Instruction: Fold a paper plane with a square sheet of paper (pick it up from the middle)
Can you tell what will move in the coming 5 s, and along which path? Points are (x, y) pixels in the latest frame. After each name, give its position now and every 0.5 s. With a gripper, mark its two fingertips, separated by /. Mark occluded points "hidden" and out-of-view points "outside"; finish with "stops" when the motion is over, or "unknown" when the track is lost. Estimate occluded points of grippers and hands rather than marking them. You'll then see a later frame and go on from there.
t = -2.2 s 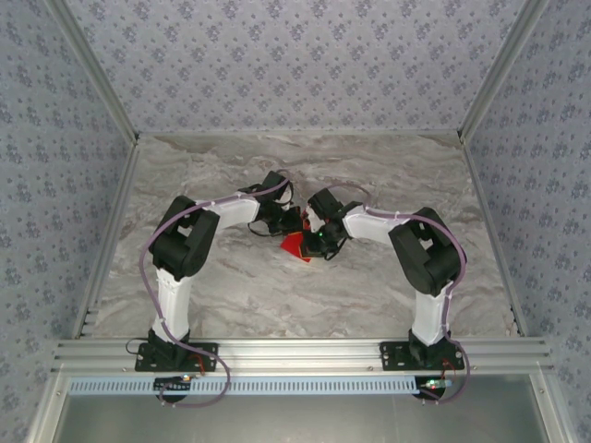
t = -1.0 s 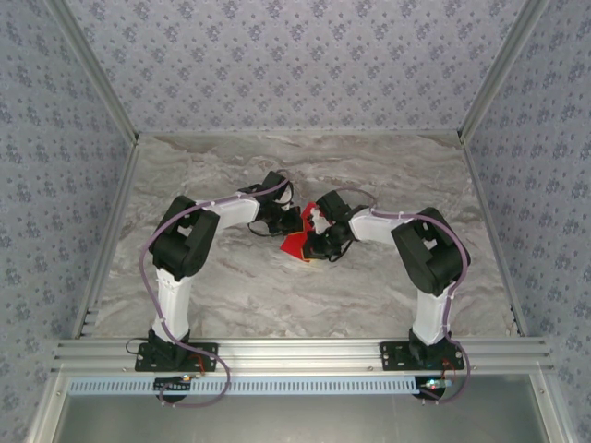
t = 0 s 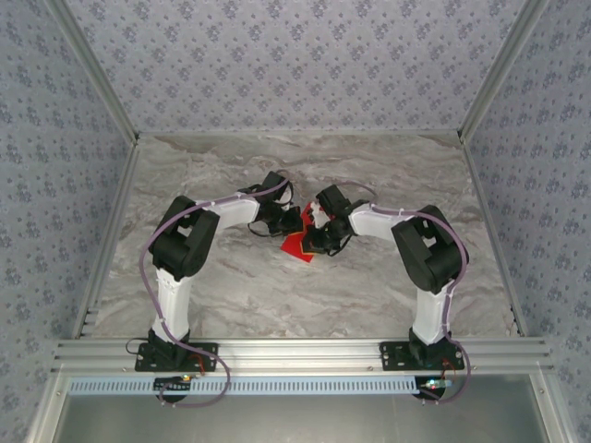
robot's left gripper: (301, 232)/(301, 232) (300, 233)/(301, 233) (301, 232)/(301, 232) (301, 232)/(303, 231) (305, 240)/(305, 240) (299, 232)/(300, 232) (291, 218)/(292, 218) (303, 227)/(304, 227) stops
robot's right gripper: (303, 252)/(303, 252) (312, 267)/(312, 267) (309, 249)/(309, 249) (310, 252)/(310, 252) (310, 252)/(310, 252) (311, 253)/(311, 253) (311, 253)/(311, 253) (311, 252)/(311, 252) (307, 243)/(307, 243) stops

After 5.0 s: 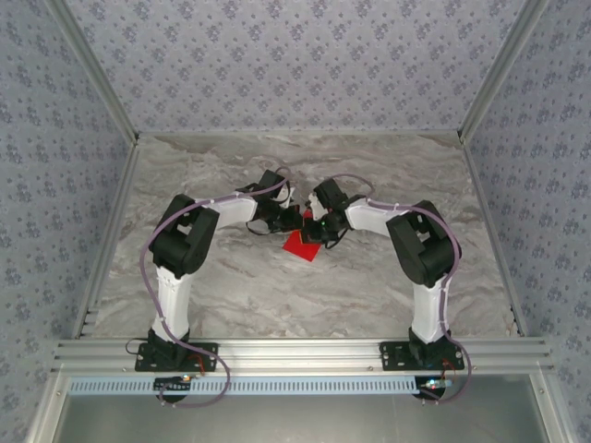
robot's left gripper: (301, 228)/(301, 228) (300, 228)/(301, 228) (300, 228)/(301, 228) (291, 215)/(303, 210) (291, 229)/(301, 223) (293, 234)/(303, 228) (297, 235)/(306, 229) stops
robot's right gripper: (304, 243)/(304, 243) (310, 261)/(310, 261) (322, 234)/(326, 236) (325, 231)/(336, 237) (315, 232)/(324, 236) (312, 235)/(319, 237) (320, 237)/(321, 238) (319, 233)/(323, 235) (320, 230)/(325, 233) (318, 233)/(319, 234) (321, 234)/(322, 235)

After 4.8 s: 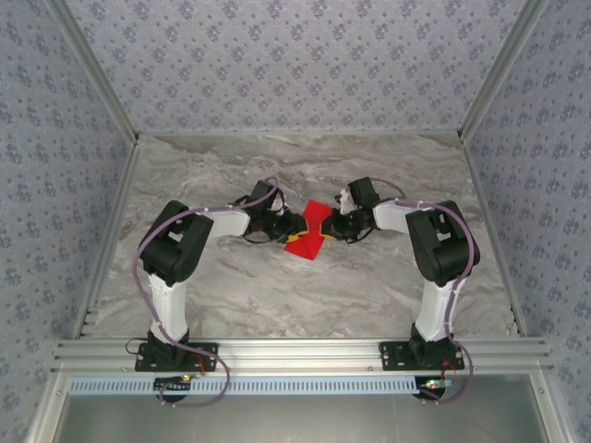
red paper sheet: (309, 230) (310, 229) (310, 229) (304, 224) (273, 201) (259, 206) (275, 223) (281, 225) (283, 225) (286, 229) (296, 234)
robot's left gripper: (302, 236)/(308, 231) (301, 236)/(307, 231) (308, 229)/(312, 226) (306, 227)/(307, 227) (277, 196)/(278, 196) (263, 207)/(264, 208) (286, 226)/(295, 232) (272, 196)/(299, 194) (213, 220)/(241, 206) (214, 217)/(241, 201) (244, 216)/(264, 203)
robot's right gripper: (320, 233)/(321, 234) (323, 235)/(323, 235) (322, 232)/(325, 234) (331, 215)/(345, 222) (353, 205)/(375, 217) (365, 210)/(387, 224) (369, 211)/(391, 225) (349, 213)/(365, 221) (275, 217)/(284, 219) (270, 231)/(278, 230) (295, 236)/(308, 238)

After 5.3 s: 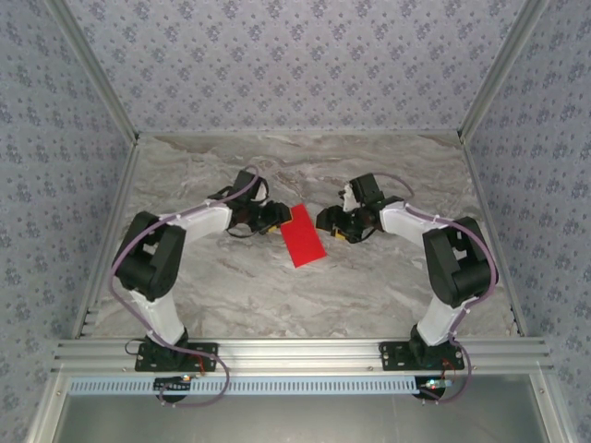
robot's left gripper: (279, 225)/(289, 219) (286, 232)/(292, 229) (285, 233)/(290, 231) (285, 233)/(290, 231) (285, 233)/(290, 231) (286, 233)/(290, 231) (286, 226)/(290, 225) stops
robot's right gripper: (316, 227)/(330, 234) (320, 236)/(333, 242) (316, 246)/(328, 251) (310, 249)/(320, 254) (319, 247)/(321, 248) (303, 238)/(303, 238) (300, 239)/(300, 239) stops

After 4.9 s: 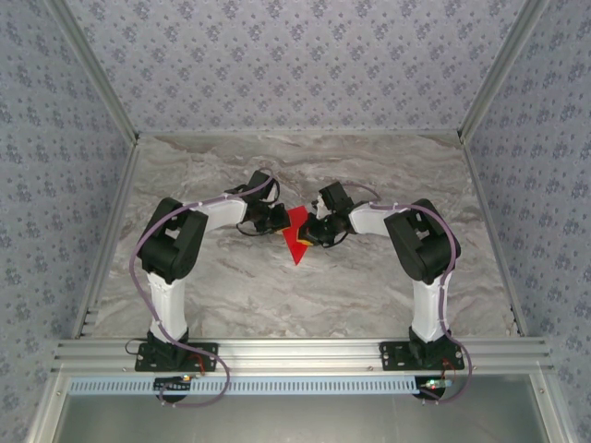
robot's left gripper: (285, 228)/(288, 226) (285, 228)/(288, 226) (285, 228)/(288, 226) (271, 220)/(276, 217) (289, 228)/(289, 228) (290, 236)/(291, 236) stops
robot's right gripper: (298, 240)/(298, 240) (297, 240)/(297, 240) (296, 239)/(298, 240) (289, 236)/(298, 240) (297, 240)/(298, 240) (298, 240)/(298, 240) (299, 240)/(299, 240) (297, 248)/(297, 248) (295, 256)/(295, 256) (296, 259)/(296, 259) (297, 263)/(297, 263)

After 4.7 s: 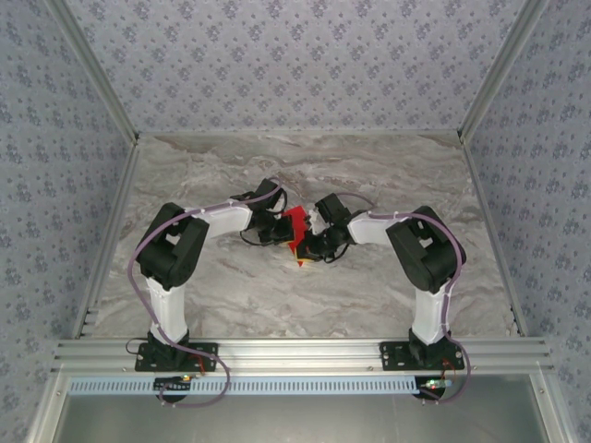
robot's left gripper: (290, 240)/(291, 240) (290, 240)/(290, 240) (290, 240)/(291, 240) (290, 240)/(291, 240) (295, 229)/(296, 229) (297, 244)/(297, 244) (296, 248)/(296, 248) (296, 248)/(296, 248) (298, 261)/(298, 261) stops
robot's right gripper: (296, 259)/(296, 259) (298, 264)/(298, 264) (304, 253)/(304, 253) (303, 239)/(303, 239) (305, 241)/(305, 241) (305, 243)/(305, 243) (306, 244)/(306, 244) (306, 248)/(306, 248) (301, 251)/(301, 251) stops

